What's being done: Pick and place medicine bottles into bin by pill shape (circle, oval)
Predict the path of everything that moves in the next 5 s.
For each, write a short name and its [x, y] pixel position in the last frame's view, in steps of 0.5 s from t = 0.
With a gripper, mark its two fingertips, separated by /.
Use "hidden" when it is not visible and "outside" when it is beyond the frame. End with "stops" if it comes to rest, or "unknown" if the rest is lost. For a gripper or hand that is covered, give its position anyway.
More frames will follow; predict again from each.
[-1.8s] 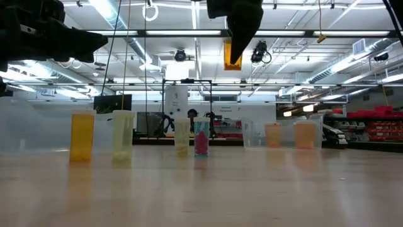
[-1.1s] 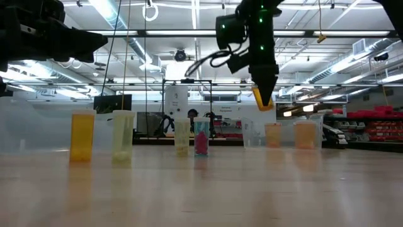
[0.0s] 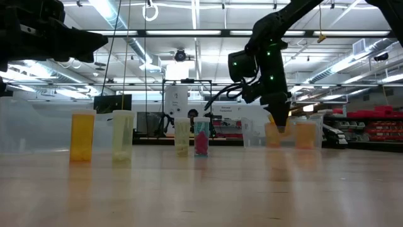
orange pill bottle: [280, 124] [268, 126] [256, 128] [255, 130] [255, 133] [257, 134] stops
robot's right gripper: [282, 131]/[284, 129] [267, 133]/[270, 130] [252, 131]/[256, 130] [251, 131]/[256, 130] [252, 132]/[258, 131] [256, 132]/[261, 131] [255, 132]/[262, 131] [249, 111]/[256, 111] [250, 60]/[255, 66] [261, 5]/[261, 18] outside/[270, 14]

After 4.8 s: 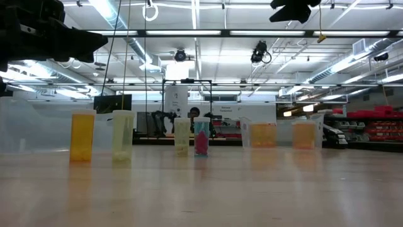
robot's right gripper: [271, 6]/[270, 20] outside/[276, 4] outside/[292, 9] [301, 28]/[293, 43] [307, 28]/[297, 43] [309, 36]/[298, 51] [309, 42]/[298, 56] stops

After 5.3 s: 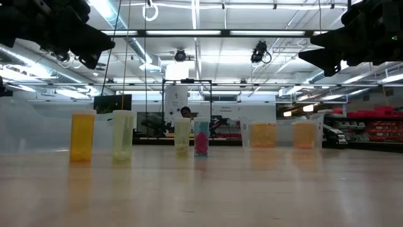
orange pill bottle: [82, 136] [82, 136] [82, 136] [82, 136] [82, 136] [82, 136] [81, 136] [77, 121] [77, 90] [85, 103] [93, 116]
robot's left gripper: [114, 46]/[111, 41] [125, 69]/[121, 62] [124, 79]/[121, 72] [106, 88]/[102, 81] [95, 106]/[88, 99] [82, 137]/[70, 140] [81, 141]/[75, 143] [72, 125]/[65, 127] [73, 93]/[68, 94] [79, 95]/[75, 97] [74, 118]/[74, 120]

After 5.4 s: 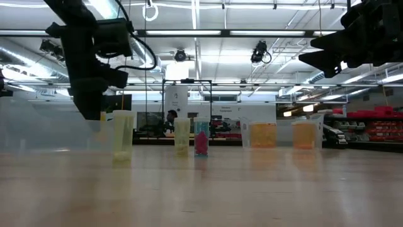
orange pill bottle: [100, 126] [104, 130] [108, 133] stops
pale yellow pill bottle: [182, 137] [182, 137] [182, 137] [182, 137] [182, 137] [181, 134] [174, 120] [168, 105] [150, 85] [110, 83] [91, 103]
robot's left gripper: [96, 130]/[97, 131] [102, 140]/[102, 141] [93, 134]/[93, 135] [121, 89]/[123, 87] [160, 100]/[160, 99] [173, 128]/[172, 128] [180, 130]/[180, 130] [176, 119]/[176, 118] [147, 77]/[147, 75] [107, 76]/[107, 75] [79, 104]/[83, 104]

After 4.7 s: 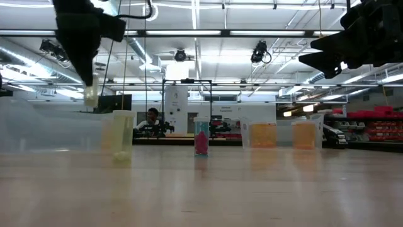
pale yellow pill bottle: [91, 90] [90, 112] [90, 129] [92, 133] stops
robot's left gripper: [89, 86]/[89, 85] [81, 115]/[86, 115] [87, 119]/[93, 120] [84, 126]/[91, 128] [95, 111]/[104, 113] [134, 85]/[143, 80] [172, 106]/[181, 99] [183, 127]/[192, 121] [197, 125]/[204, 122] [202, 121]/[207, 119] [204, 119]/[208, 117]

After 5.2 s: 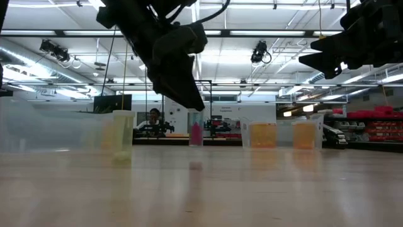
blue bottle with pink pills: [196, 127] [175, 135] [175, 135] [175, 135] [177, 131] [185, 121] [209, 105] [232, 80] [250, 47] [259, 22] [262, 6]
robot's left gripper: [199, 111]/[202, 109] [171, 106]/[174, 105] [163, 124]/[170, 124] [168, 136]/[175, 139] [175, 135]/[178, 136] [188, 118]/[189, 119] [210, 104]/[210, 104] [231, 83]/[231, 81] [254, 39]/[255, 37] [260, 18]/[260, 20] outside
robot's right gripper: [309, 48]/[298, 60] [309, 48]/[298, 60] [309, 48]/[298, 60] [309, 50]/[298, 63] [309, 51]/[298, 63] [309, 51]/[298, 63] [309, 52]/[298, 64] [310, 56]/[298, 61] [309, 25]/[298, 40] [295, 22]/[285, 44] outside/[259, 17]

